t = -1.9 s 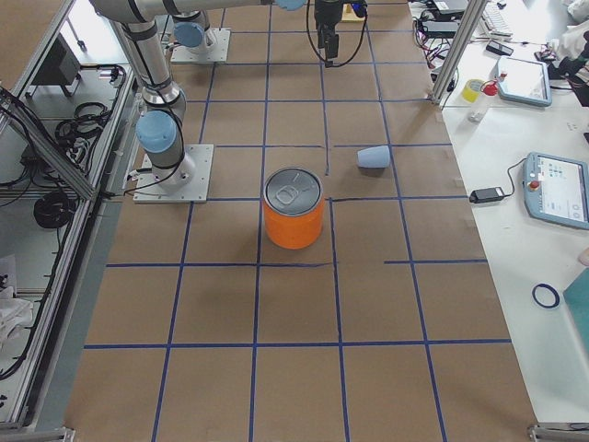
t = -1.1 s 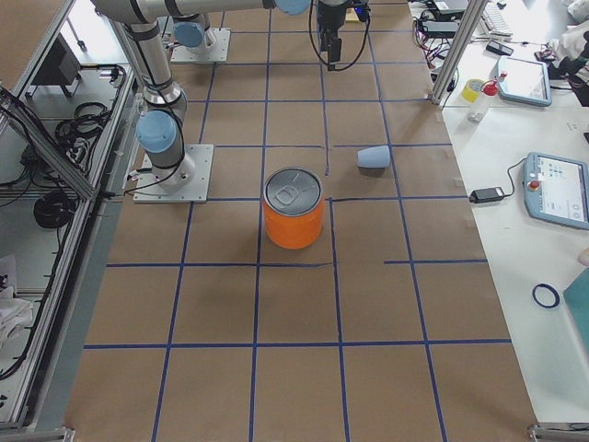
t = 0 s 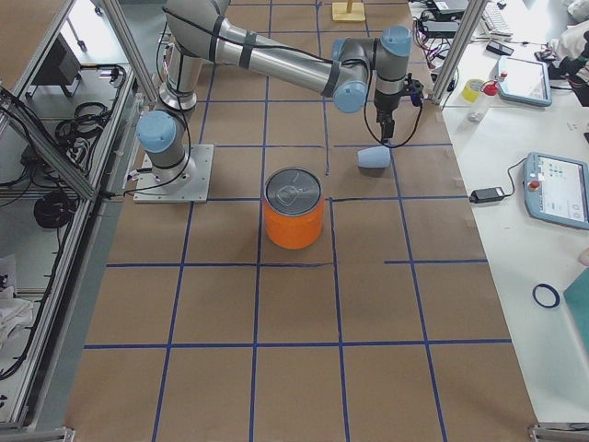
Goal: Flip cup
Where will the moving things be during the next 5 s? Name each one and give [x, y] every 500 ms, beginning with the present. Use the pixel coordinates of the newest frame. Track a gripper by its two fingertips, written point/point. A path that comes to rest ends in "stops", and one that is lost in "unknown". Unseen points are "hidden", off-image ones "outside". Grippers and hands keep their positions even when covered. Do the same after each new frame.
light blue cup: [374, 157] [374, 157] [374, 157] [374, 157] [374, 157] [374, 156] [373, 148] [370, 117] [357, 93] [347, 80] [340, 81]
robot's right gripper: [380, 124]/[384, 143] [382, 134]/[387, 152] [381, 143]/[385, 161] [378, 149]/[382, 167] [378, 152]/[382, 170] [381, 156]/[384, 169] [383, 153]/[384, 159] [378, 116]/[381, 121] [361, 86]/[365, 89] [350, 76]/[356, 77] [335, 75]/[341, 74]

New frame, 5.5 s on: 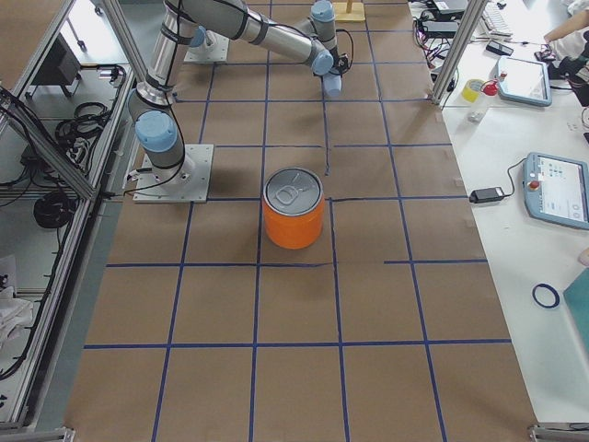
robot's left gripper: outside outside outside outside outside outside [320, 1]/[323, 10] [331, 35]/[334, 39] [333, 56]/[335, 60] [330, 69]/[333, 73] [330, 76]/[333, 78]
robot's right gripper: [329, 83]/[335, 81] [328, 84]/[334, 83] [327, 83]/[333, 82] [324, 83]/[333, 82] [318, 81]/[337, 78] [324, 71]/[345, 69] [331, 67]/[355, 69] [330, 60]/[355, 66] [331, 59]/[353, 68] [328, 54]/[345, 68] [321, 54]/[331, 71]

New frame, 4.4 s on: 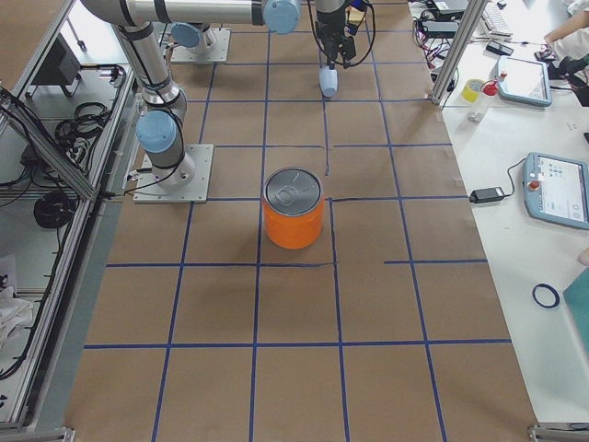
light blue cup: [329, 82] [329, 81] [331, 76] [339, 63] [346, 51] [352, 39] [357, 30] [355, 35] stops
robot's left gripper: [330, 68]/[333, 71] [330, 75]/[333, 78] [332, 79]/[333, 80] [343, 72]/[343, 72] [351, 59]/[351, 60] [357, 47]/[357, 47] [358, 42]/[359, 42] [358, 45]/[358, 46] [356, 42]/[358, 48] [355, 25]/[358, 35] outside/[344, 1]
robot's right gripper: [329, 55]/[347, 68] [322, 53]/[332, 70] [318, 56]/[323, 73] [318, 54]/[322, 72] [318, 55]/[322, 73] [314, 57]/[316, 75] [317, 52]/[319, 71] [317, 50]/[320, 69] [317, 51]/[319, 70] [316, 55]/[319, 72] [313, 50]/[319, 67]

